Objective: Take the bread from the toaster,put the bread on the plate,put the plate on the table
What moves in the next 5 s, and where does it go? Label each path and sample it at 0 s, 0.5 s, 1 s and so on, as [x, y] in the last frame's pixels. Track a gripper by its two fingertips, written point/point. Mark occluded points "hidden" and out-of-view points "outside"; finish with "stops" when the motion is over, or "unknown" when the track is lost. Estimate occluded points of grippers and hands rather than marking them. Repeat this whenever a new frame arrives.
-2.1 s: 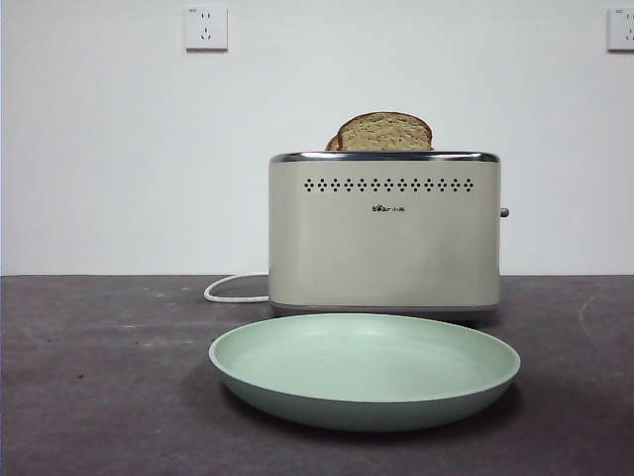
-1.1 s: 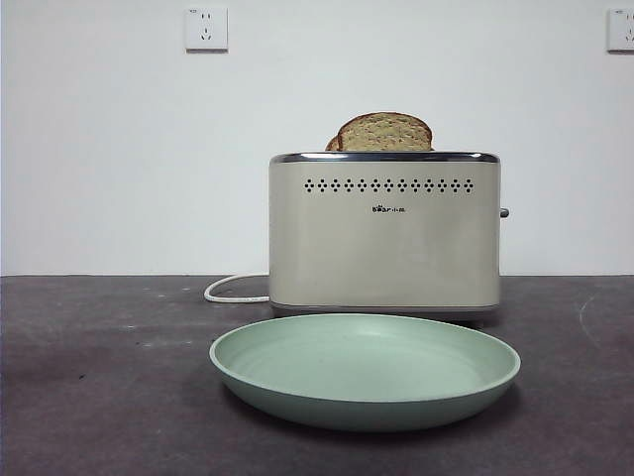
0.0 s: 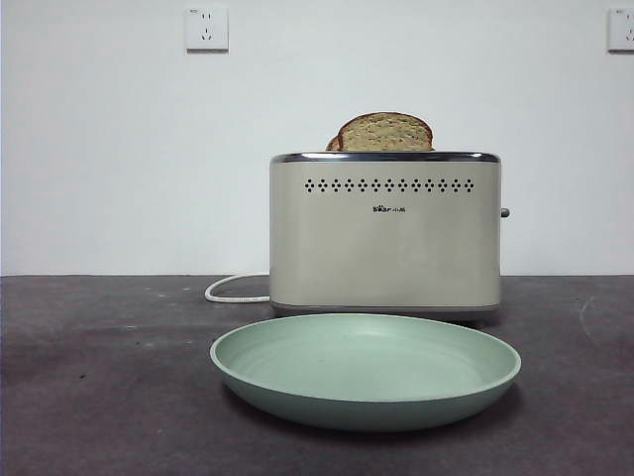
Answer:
slice of bread: [384, 180] [384, 180] [384, 180] [384, 180] [384, 180] [385, 179] [382, 137] [359, 44] [330, 2] hidden [215, 18]
left gripper: outside outside [262, 37]/[309, 0] [322, 80]/[370, 46] [347, 127]/[391, 110] [361, 128]/[384, 122] [362, 84]/[367, 84] [355, 7]/[360, 7] outside outside outside
right gripper: outside outside outside outside outside outside outside outside outside [514, 146]/[602, 217] [469, 247]/[547, 303]

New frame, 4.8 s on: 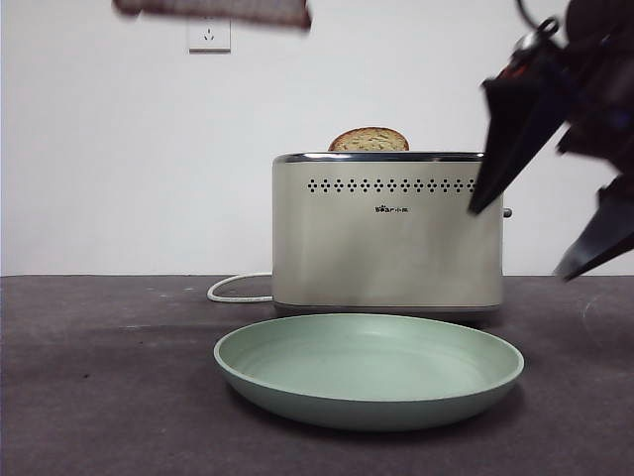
slice of bread: [214, 8] [216, 35] [216, 42] [250, 48] [349, 103] [348, 147] [359, 167] [419, 272] [410, 347] [405, 361] [404, 362]
pale green plate: [365, 370] [367, 370] [373, 365] [342, 247] [314, 158] [323, 170] [339, 179] [410, 276] [405, 351] [400, 366] [399, 368]
left gripper: outside outside outside outside [286, 32]/[309, 16] [232, 119]/[302, 69] [241, 59]/[312, 0] outside outside outside outside
right gripper: [473, 211]/[560, 278] [464, 308]/[526, 347] [474, 344]/[491, 354] [453, 243]/[460, 247] [456, 137]/[463, 142] [451, 137]/[458, 142] [467, 157]/[473, 161] [515, 237]/[521, 240] [508, 318]/[513, 321] [481, 323]/[530, 341] [504, 96]/[564, 116]

